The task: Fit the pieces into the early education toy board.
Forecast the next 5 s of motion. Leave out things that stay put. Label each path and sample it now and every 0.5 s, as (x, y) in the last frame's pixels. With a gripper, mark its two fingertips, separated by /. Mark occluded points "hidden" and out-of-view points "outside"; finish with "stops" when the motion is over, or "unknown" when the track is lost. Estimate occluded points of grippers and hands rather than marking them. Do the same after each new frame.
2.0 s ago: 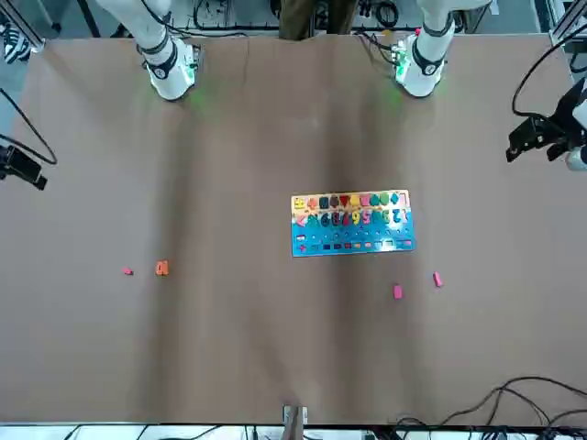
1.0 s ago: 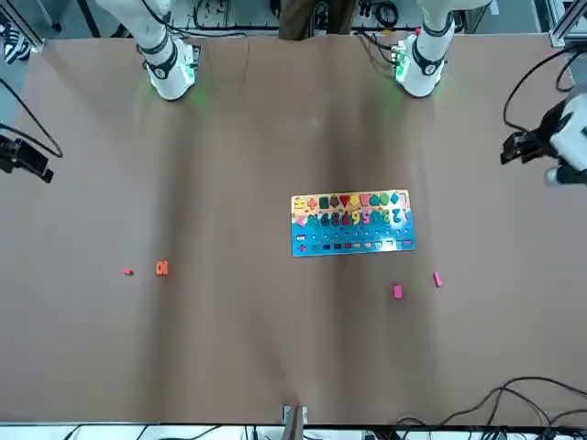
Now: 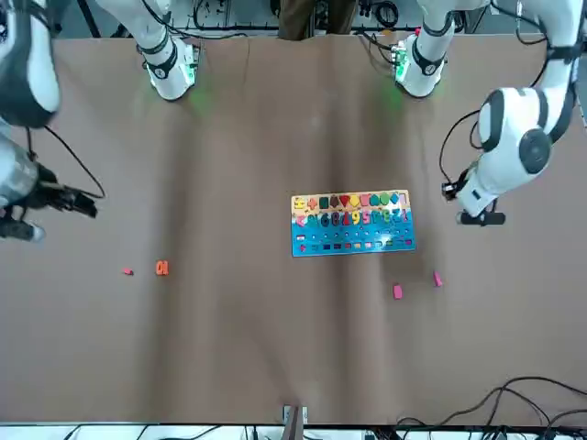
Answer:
blue number and shape puzzle board: (353, 224) (353, 224) (353, 224) (352, 224) (347, 225) (333, 226) (320, 230) (307, 232) (290, 233) (272, 234) (262, 237)
left gripper: (95, 205)/(94, 217) (117, 222)/(116, 233) (139, 239)/(138, 249) (157, 253)/(156, 263) (159, 258)/(157, 269) (166, 260)/(164, 270) (172, 261)/(171, 273) stops
right gripper: (444, 190)/(448, 200) (432, 197)/(435, 206) (420, 204)/(422, 212) (408, 209)/(410, 218) (400, 211)/(402, 219) (386, 214)/(388, 222) (372, 218)/(374, 226) (360, 221)/(361, 229) (342, 222)/(344, 230) (323, 219)/(325, 227) (313, 223)/(315, 232)

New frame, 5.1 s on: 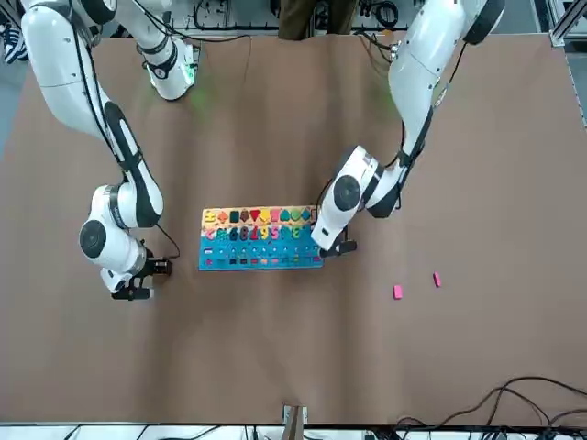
right gripper: (312, 225)/(314, 233) (307, 226)/(309, 234) (323, 228)/(325, 237) (366, 242)/(368, 252) (401, 255)/(403, 265) (411, 264)/(413, 274) (403, 269)/(405, 279) (397, 274)/(398, 285) (393, 279)/(395, 291) (387, 282)/(388, 294) (384, 279)/(386, 291)

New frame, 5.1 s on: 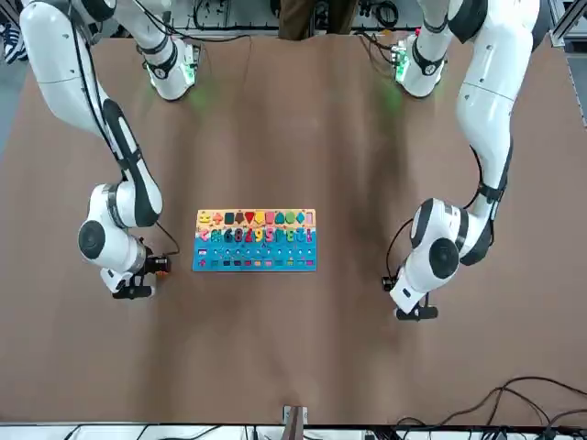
orange number 10 piece: (162, 268) (162, 268) (164, 267) (165, 267) (167, 264) (176, 255) (188, 248) (200, 242) (212, 236) stops
left gripper: (170, 259)/(170, 270) (169, 259)/(169, 269) (170, 259)/(170, 269) (171, 258)/(171, 268) (174, 255)/(173, 266) (185, 247)/(184, 258) (197, 240)/(196, 251) (209, 234)/(207, 245) (221, 227)/(219, 238) stops
right gripper: (383, 279)/(385, 291) (386, 278)/(387, 289) (386, 278)/(387, 289) (386, 278)/(387, 289) (387, 279)/(388, 290) (387, 280)/(388, 291) (387, 280)/(388, 291) (388, 281)/(389, 292) (388, 281)/(389, 292) (365, 265)/(366, 276) (340, 245)/(342, 256)

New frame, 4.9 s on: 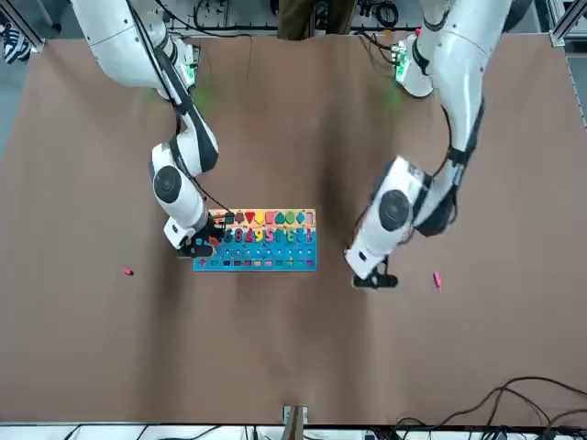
right gripper: (347, 251)/(349, 262) (315, 218)/(316, 229) (307, 202)/(308, 213) (303, 201)/(304, 212) (302, 206)/(302, 217) stops

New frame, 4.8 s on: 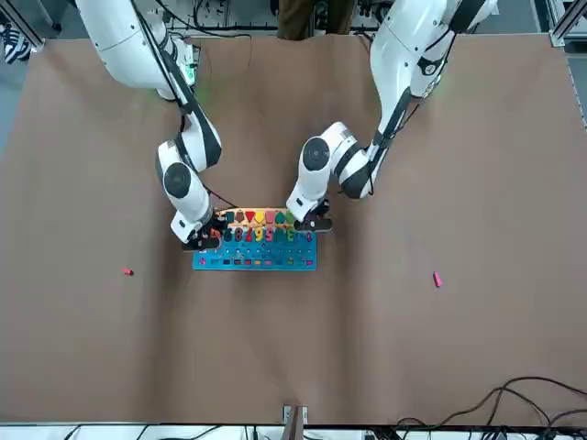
left gripper: (227, 223)/(225, 236) (227, 223)/(225, 236) (210, 228)/(208, 241) (183, 239)/(181, 251) (161, 252)/(158, 263) (149, 258)/(146, 268) (139, 259)/(138, 269) (138, 258)/(137, 267) (136, 264)/(134, 273) stops

